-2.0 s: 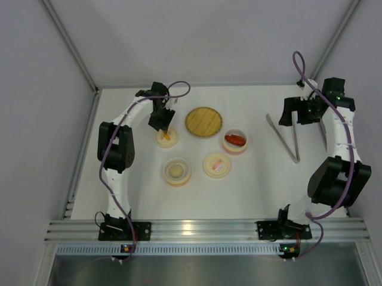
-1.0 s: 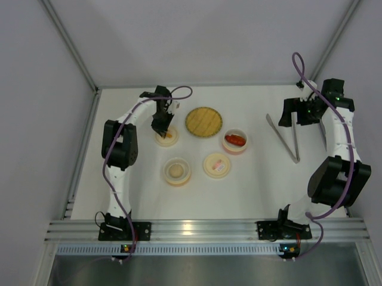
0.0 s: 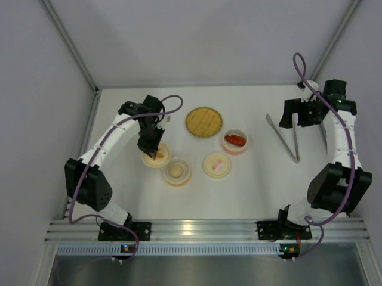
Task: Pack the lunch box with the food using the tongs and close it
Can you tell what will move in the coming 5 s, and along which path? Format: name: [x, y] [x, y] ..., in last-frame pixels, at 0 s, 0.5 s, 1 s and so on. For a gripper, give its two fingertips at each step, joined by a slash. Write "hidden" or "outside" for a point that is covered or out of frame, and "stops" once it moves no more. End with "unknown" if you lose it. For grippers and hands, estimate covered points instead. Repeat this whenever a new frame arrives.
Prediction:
cream lid with orange tab: [156, 155] [167, 165] [176, 164] [177, 169] [177, 169] [177, 170] [177, 170] [178, 172] [178, 170] [177, 164] [172, 147]
round yellow lunch container: [177, 172] [177, 172] [177, 172] [177, 172] [177, 172] [177, 172] [177, 173] [178, 174] [178, 173] [177, 167] [173, 149]
robot's left gripper: [153, 157]/[155, 157] [166, 169]/[167, 170] [173, 165]/[174, 166] [174, 170]/[176, 170] [174, 170]/[175, 170] [173, 171]/[174, 171] [173, 171]/[174, 172] [174, 172]/[175, 173] [174, 171]/[174, 172] [173, 164]/[174, 165] [168, 146]/[169, 147]

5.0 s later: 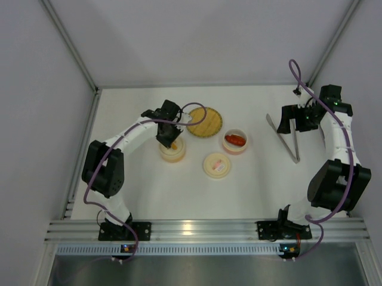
robot's left gripper: [168, 147]/[169, 147] [163, 142]/[170, 148] [160, 140]/[170, 148] [159, 134]/[169, 140] [159, 138]/[166, 142] [159, 130]/[167, 133] [161, 124]/[170, 128] [147, 119]/[153, 118] [147, 122]/[153, 120] stops
robot's right gripper: [278, 131]/[296, 128] [278, 131]/[296, 128] [278, 131]/[296, 128] [278, 131]/[296, 128] [278, 131]/[296, 128] [277, 131]/[295, 127] [245, 149]/[251, 131] [226, 165]/[221, 153] [221, 164]/[216, 155] [217, 164]/[215, 161] [214, 157]/[214, 157]

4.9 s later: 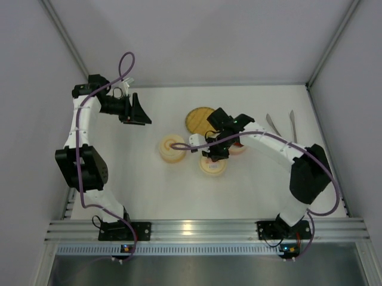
cream lid with pink tab: [213, 163] [231, 143] [240, 138] [242, 130] [240, 132] [238, 136] [236, 138] stops
robot's right gripper: [214, 160]/[214, 160] [233, 141]/[233, 141] [242, 137]/[242, 136] [243, 127]/[243, 127] [241, 129]/[241, 129] [238, 132]/[238, 132] [237, 135]/[237, 135] stops

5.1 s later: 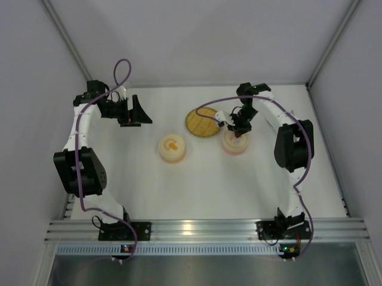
cream lid with orange tab: [172, 147] [172, 147] [172, 147] [172, 147] [172, 147] [173, 147] [174, 148] [174, 158] [173, 167] stops
round yellow lunch container: [173, 149] [173, 149] [173, 149] [173, 149] [173, 149] [173, 150] [174, 151] [174, 160] [173, 170] stops
cream lid with pink tab: [235, 139] [235, 141] [232, 145] [212, 155] [199, 160] [199, 162] [200, 165] [202, 167] [203, 168] stops
round pink lunch container: [235, 141] [235, 144] [232, 148] [212, 158] [199, 163] [199, 165] [200, 167] [202, 170] [203, 170] stops
robot's left gripper: [141, 124]/[152, 121] [140, 125]/[151, 122] [138, 134]/[150, 134] [137, 140]/[149, 143] [149, 143]/[160, 146] [164, 134]/[174, 138] [168, 133]/[175, 137] [170, 148]/[174, 151] [169, 158]/[174, 162] [169, 156]/[175, 160] [169, 155]/[174, 159]
robot's right gripper: [236, 137]/[236, 137] [237, 139]/[237, 139] [235, 144]/[235, 143] [212, 154]/[212, 154] [199, 159]/[199, 158] [199, 161]/[199, 160] [201, 163]/[201, 163] [203, 166]/[203, 166] [203, 168]/[204, 167] [202, 168]/[206, 166] [202, 168]/[208, 163]

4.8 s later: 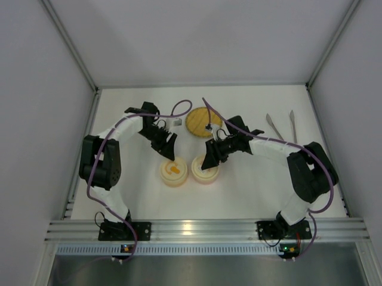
cream lid with pink tab: [205, 167] [206, 165] [207, 163] [211, 164] [216, 166] [223, 167] stops
round pink lunch container: [205, 170] [206, 168] [207, 166] [211, 167] [215, 169] [222, 169] stops
robot's right gripper: [203, 168]/[207, 165] [202, 167]/[209, 161] [204, 163]/[207, 161] [211, 164]/[214, 164] [217, 161]/[223, 159] [220, 160]/[226, 157] [224, 156]/[226, 154] [226, 161]/[226, 160] [220, 161]/[221, 161] [219, 156]/[223, 153] [231, 156]/[237, 152]

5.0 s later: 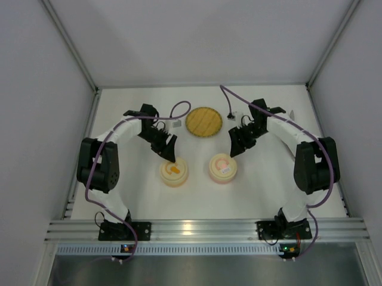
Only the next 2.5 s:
cream lid with pink tab: [223, 167] [220, 168] [212, 171] [205, 174] stops
round pink lunch container: [223, 169] [220, 171] [212, 174] [205, 177] stops
robot's left gripper: [169, 156]/[175, 161] [168, 155]/[175, 160] [166, 155]/[173, 160] [152, 148]/[164, 152] [133, 140]/[149, 141] [126, 146]/[144, 147]
robot's right gripper: [231, 156]/[237, 152] [227, 166]/[232, 163] [214, 170]/[219, 168] [214, 160]/[225, 154] [254, 137]/[270, 134] [263, 152]/[282, 149]

